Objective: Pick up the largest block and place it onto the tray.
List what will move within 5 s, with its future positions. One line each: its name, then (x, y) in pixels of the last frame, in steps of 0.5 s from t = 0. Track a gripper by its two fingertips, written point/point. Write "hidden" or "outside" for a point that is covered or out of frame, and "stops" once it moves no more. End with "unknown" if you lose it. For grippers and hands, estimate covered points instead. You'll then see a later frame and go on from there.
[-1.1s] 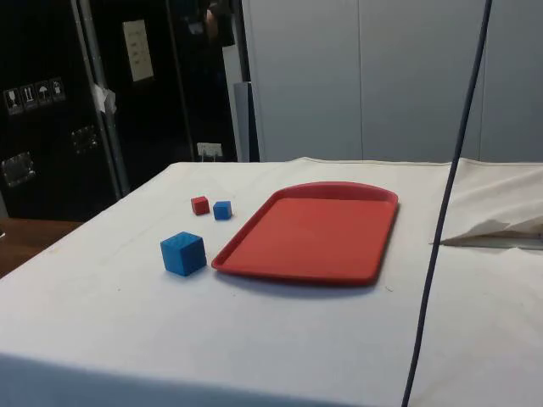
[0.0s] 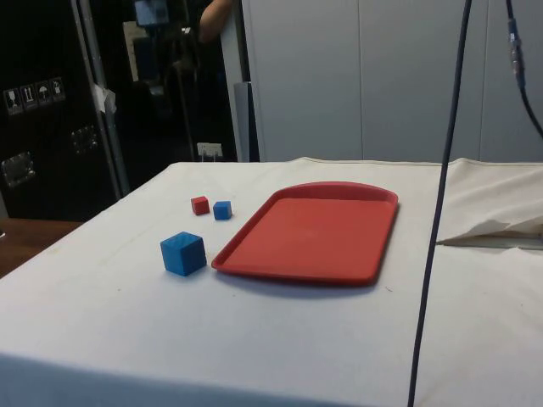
large blue block: (183, 254) (183, 254) (183, 254) (183, 254) (183, 254) (183, 254) (183, 254) (182, 254) (179, 248) (182, 217) (193, 191)
black robot gripper: (165, 117)/(192, 101) (154, 155)/(184, 135) (153, 179)/(181, 157) (154, 202)/(182, 179) (162, 227)/(193, 201) (163, 249)/(196, 221) (165, 262)/(196, 233) (168, 263)/(194, 236) (172, 254)/(191, 233) (175, 223)/(194, 203) (187, 196)/(205, 178)

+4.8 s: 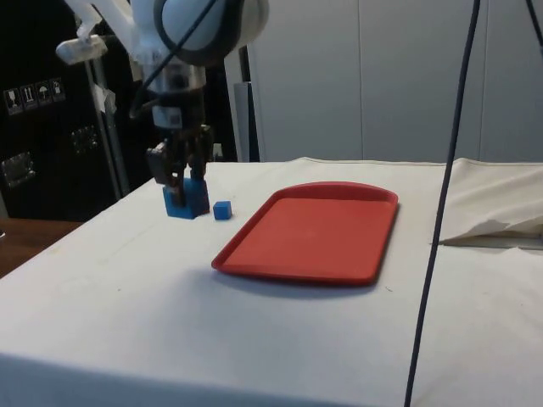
large blue block: (186, 198) (204, 181) (234, 175) (260, 176) (286, 183) (305, 196) (311, 212) (313, 218) stops
black robot gripper: (179, 203)/(198, 184) (199, 185)/(216, 168) (229, 179)/(244, 163) (257, 180)/(270, 164) (283, 188)/(295, 171) (303, 202)/(313, 184) (308, 217)/(319, 198) (305, 219)/(321, 198) (295, 210)/(314, 191) (270, 186)/(291, 170) (242, 159)/(265, 146)

